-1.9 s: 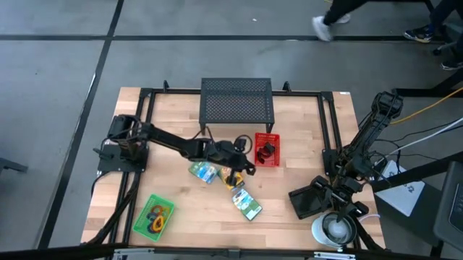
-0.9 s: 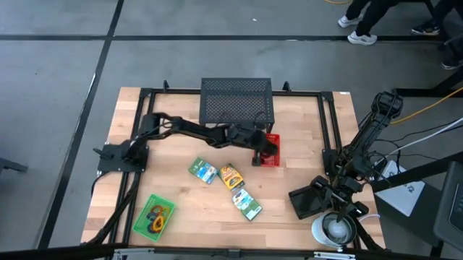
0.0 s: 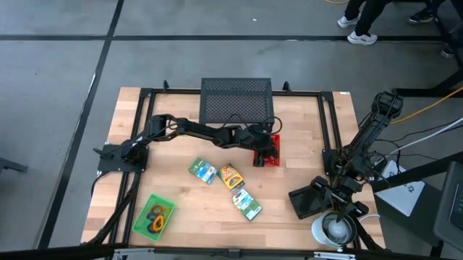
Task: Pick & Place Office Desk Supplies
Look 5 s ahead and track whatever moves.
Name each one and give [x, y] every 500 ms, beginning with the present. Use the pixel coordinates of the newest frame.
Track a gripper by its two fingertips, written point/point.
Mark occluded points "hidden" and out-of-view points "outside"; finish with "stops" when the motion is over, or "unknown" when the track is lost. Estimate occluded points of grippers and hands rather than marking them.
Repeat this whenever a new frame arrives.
robot's left gripper: [274, 141]/[274, 147] [269, 141]/[269, 150] [263, 146]/[262, 156] [215, 158]/[215, 168] [205, 175]/[204, 185] [207, 179]/[205, 189] [204, 175]/[202, 185] [202, 164]/[202, 173] [213, 172]/[214, 181] [214, 176]/[215, 184] [202, 171]/[204, 178]
robot's right gripper: [337, 222]/[323, 212] [337, 222]/[323, 212] [339, 223]/[324, 214] [347, 222]/[332, 212] [342, 220]/[330, 207] [304, 193]/[298, 178] [280, 157]/[284, 146] [275, 157]/[278, 148] [273, 155]/[275, 146] [271, 163]/[272, 154] [271, 164]/[272, 155]

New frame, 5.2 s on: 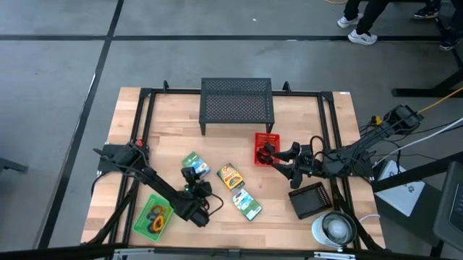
green and blue crayon box: [195, 165] [195, 165] [197, 164] [212, 168] [229, 170] [242, 176] [246, 173] [250, 169] [255, 165] [260, 156] [257, 148]
robot's left gripper: [200, 170]/[203, 177] [201, 173]/[201, 173] [201, 166]/[201, 166] [210, 168]/[210, 168] [232, 170]/[232, 170] [244, 167]/[244, 167] [248, 164]/[248, 164] [253, 162]/[253, 162] [258, 156]/[258, 156] [260, 146]/[260, 147] [255, 140]/[255, 140]
robot's right gripper: [271, 164]/[272, 155] [271, 166]/[271, 157] [271, 170]/[270, 159] [266, 173]/[266, 161] [265, 173]/[266, 161] [265, 173]/[266, 161] [266, 169]/[267, 157] [266, 176]/[266, 164] [265, 174]/[266, 162] stops

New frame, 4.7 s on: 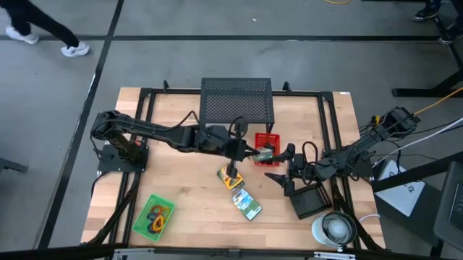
green and blue crayon box: [262, 155] [254, 144] [254, 155] [255, 162] [258, 166] [260, 170] [260, 169] [260, 169] [265, 163] [275, 158] [279, 163]
robot's left gripper: [259, 148]/[259, 148] [255, 141]/[255, 141] [255, 149]/[255, 149] [257, 153]/[257, 153] [262, 158]/[262, 158] [262, 162]/[262, 162] [263, 161]/[263, 161] [262, 162]/[262, 163] [254, 145]/[253, 152] [229, 140]/[230, 147] [226, 141]/[227, 147]
robot's right gripper: [265, 173]/[267, 158] [264, 174]/[267, 158] [264, 172]/[267, 156] [263, 173]/[266, 157] [259, 173]/[262, 157] [258, 174]/[261, 157] [259, 173]/[261, 160] [259, 169]/[260, 164] [261, 164]/[263, 159] [271, 158]/[273, 154] [281, 158]/[284, 153]

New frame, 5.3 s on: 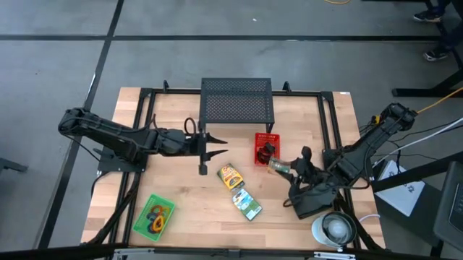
green and blue crayon box: [281, 168] [281, 170] [289, 179] [294, 183] [299, 186] [298, 188] [292, 188] [284, 181] [289, 184] [280, 186] [268, 184]
black plastic basket: [310, 200] [310, 200] [311, 201] [313, 202] [315, 202] [312, 201] [306, 200] [302, 198] [303, 197] [292, 197] [279, 194]
robot's right gripper: [276, 170]/[278, 164] [277, 173]/[279, 167] [288, 184]/[289, 179] [292, 188]/[293, 182] [298, 190]/[300, 185] [298, 195]/[299, 190] [289, 191]/[291, 186] [280, 183]/[281, 177] [287, 187]/[289, 182] [277, 192]/[279, 187] [261, 186]/[263, 180]

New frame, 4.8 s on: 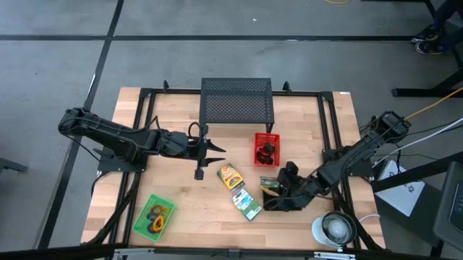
green and blue crayon box: [272, 186] [261, 181] [263, 180] [268, 177] [270, 177] [265, 183] [264, 186] [258, 186] [253, 186] [243, 180] [237, 176]
black plastic basket: [283, 196] [273, 190] [271, 188] stops
robot's left gripper: [226, 150]/[226, 156] [226, 150]/[226, 156] [226, 150]/[226, 156] [225, 153]/[224, 160] [225, 154]/[224, 160] [225, 156]/[223, 162] [224, 157]/[223, 163] [225, 163]/[223, 169] [235, 167]/[232, 175] [237, 172]/[233, 180] [237, 170]/[234, 178]
robot's right gripper: [268, 188]/[270, 183] [258, 184]/[259, 178] [259, 180]/[262, 175] [264, 178]/[267, 174] [267, 177]/[270, 174] [261, 183]/[264, 178] [259, 190]/[262, 184] [259, 187]/[262, 180] [248, 187]/[251, 180] [240, 181]/[243, 174] [235, 178]/[238, 171]

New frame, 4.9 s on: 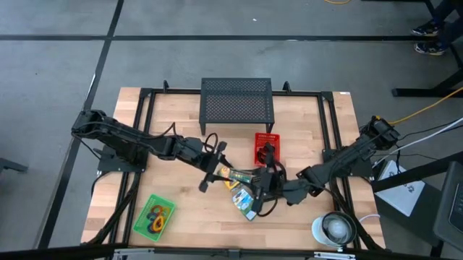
green and blue crayon box: [237, 176] [236, 176] [233, 175] [228, 181] [230, 178] [231, 177] [233, 176] [242, 172] [257, 177] stops
robot's left gripper: [237, 171]/[233, 179] [236, 169]/[235, 174] [231, 170]/[229, 174] [220, 183]/[216, 187] [229, 173]/[226, 177] [230, 175]/[227, 178] [230, 175]/[227, 178] [234, 161]/[230, 168] [233, 156]/[229, 162] [231, 158]/[228, 164] [231, 162]/[227, 169]
robot's right gripper: [237, 178]/[239, 171] [236, 181]/[238, 173] [243, 193]/[248, 178] [240, 193]/[244, 178] [234, 192]/[238, 177] [230, 186]/[234, 173] [231, 182]/[233, 176] [243, 174]/[246, 169] [261, 181]/[265, 177] [254, 183]/[258, 179] [255, 176]/[258, 173]

